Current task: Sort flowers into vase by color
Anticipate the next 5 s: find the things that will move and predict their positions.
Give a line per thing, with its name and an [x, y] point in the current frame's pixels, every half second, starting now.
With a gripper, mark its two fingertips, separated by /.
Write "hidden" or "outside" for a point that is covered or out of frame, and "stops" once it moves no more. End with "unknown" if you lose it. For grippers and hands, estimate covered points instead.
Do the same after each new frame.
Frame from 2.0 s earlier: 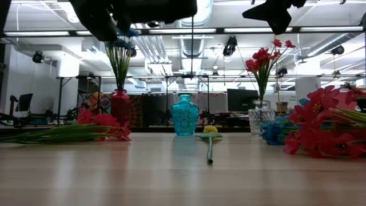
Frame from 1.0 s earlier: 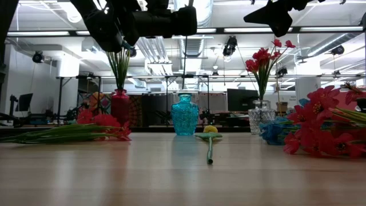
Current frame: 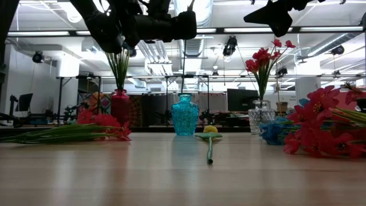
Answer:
yellow tulip: [186, 30] [186, 31] [187, 32] [186, 33] [186, 37] [189, 64] [190, 70] stops
robot's left gripper: [186, 29]/[186, 29] [186, 30]/[187, 30] [187, 31]/[187, 31] [186, 32]/[186, 32] [185, 33]/[187, 32] [185, 35]/[191, 34] [182, 33]/[191, 33] [181, 25]/[192, 25] [188, 26]/[199, 24] [175, 28]/[180, 23] [156, 51]/[153, 43]
robot's right gripper: [245, 0]/[241, 20] [245, 0]/[241, 20] [245, 0]/[241, 20] [245, 0]/[241, 20] [245, 0]/[241, 20] [245, 0]/[241, 20] [245, 0]/[241, 20] [244, 0]/[242, 20] outside/[242, 21] [253, 12]/[251, 34] [253, 13]/[252, 34]

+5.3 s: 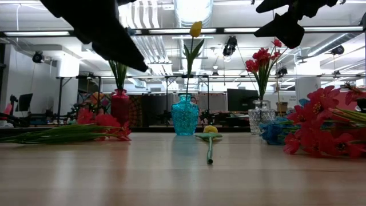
robot's left gripper: [143, 67]/[139, 60] [122, 85]/[115, 79] [94, 101]/[85, 94] [51, 114]/[39, 107] [36, 118]/[25, 114] [15, 120]/[2, 117] outside [17, 118]/[5, 119] [15, 112]/outside [20, 110]/[4, 113] [29, 127]/[20, 133]
robot's right gripper: [253, 13]/[252, 35] [253, 14]/[252, 35] [253, 14]/[252, 35] [253, 14]/[252, 35] [253, 14]/[252, 35] [254, 17]/[253, 37] [254, 17]/[253, 37] [254, 17]/[253, 37] [239, 41]/[245, 59] [285, 67]/[294, 76] [333, 40]/[335, 52]

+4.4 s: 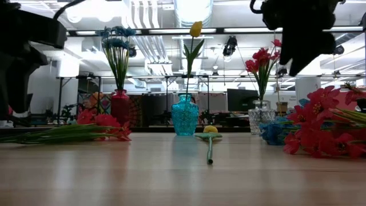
bunch of red flowers: [70, 130] [70, 130] [70, 130] [76, 103] [82, 75] [72, 14] [114, 0] [140, 0] [157, 7] [157, 6] [166, 6]
robot's left gripper: [17, 111]/[0, 114] [29, 121]/[18, 126] [29, 138]/[24, 144] [19, 142]/[19, 143] [24, 96]/[24, 96] outside outside outside outside outside [159, 7]/[163, 1]
robot's right gripper: [280, 67]/[288, 77] [333, 40]/[333, 53] [318, 45]/[323, 55] [317, 46]/[321, 56] [310, 46]/[314, 55] [256, 35]/[257, 46] outside/[217, 12] outside outside outside outside

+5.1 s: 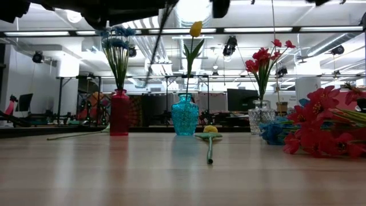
bunch of red flowers: [168, 6] [224, 2] [248, 15] [249, 30] [259, 41] [262, 49] [260, 54] [259, 59] [260, 69] [260, 72] [263, 71]
robot's left gripper: [156, 10]/[161, 4] [150, 12]/[153, 3] outside [126, 9]/outside [124, 10]/outside [124, 10]/outside [124, 11]/outside [124, 12]/outside [122, 16]/[118, 3] [111, 40]/[108, 30] [79, 76]/[75, 69]
robot's right gripper: outside outside [239, 16]/[239, 16] [239, 32]/[239, 32] [255, 39]/[255, 39] [252, 51]/[252, 51] [251, 52]/[251, 52] [249, 53]/[254, 54] [250, 55]/[259, 57] [255, 60]/[266, 64] [261, 62]/[273, 68]

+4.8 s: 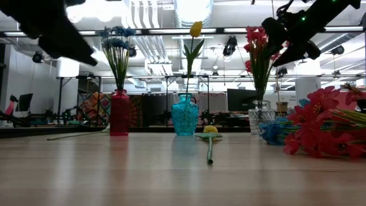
bunch of red flowers: [261, 71] [265, 70] [270, 70] [273, 70] stops
yellow tulip: [91, 133] [91, 133] [91, 133] [91, 133] [91, 133] [90, 133] [90, 133] [80, 131] [65, 123] [59, 126] [58, 138]
robot's left gripper: [94, 62]/[90, 53] [66, 89]/[66, 83] [72, 94]/[78, 92] [66, 117]/[72, 120] [69, 119]/[76, 122] [63, 133]/[71, 137] [64, 138]/[64, 138] [48, 135]/[48, 135] outside outside [17, 1]/[17, 1]
robot's right gripper: [260, 61]/[271, 66] [269, 67]/[281, 74] [281, 59]/[293, 65] [278, 43]/[290, 50] [270, 32]/[281, 39] [265, 18]/[275, 28] [267, 18]/[277, 28] [268, 19]/[278, 28] [269, 18]/[278, 28] [274, 8]/[282, 19] [277, 4]/[284, 16]

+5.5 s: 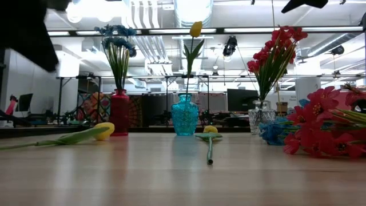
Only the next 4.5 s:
yellow tulip: [59, 138] [59, 138] [59, 138] [68, 120] [89, 75] [89, 17] [106, 0] [134, 0] [150, 0] [159, 0]
robot's left gripper: [54, 71]/[56, 66] [50, 113]/[57, 107] [27, 141]/[31, 144] [27, 149]/[27, 149] [55, 99]/[55, 99] outside outside outside outside outside
robot's right gripper: [274, 0]/[280, 13] outside/[280, 10] outside/[278, 11] outside/[277, 10] outside outside outside outside outside outside

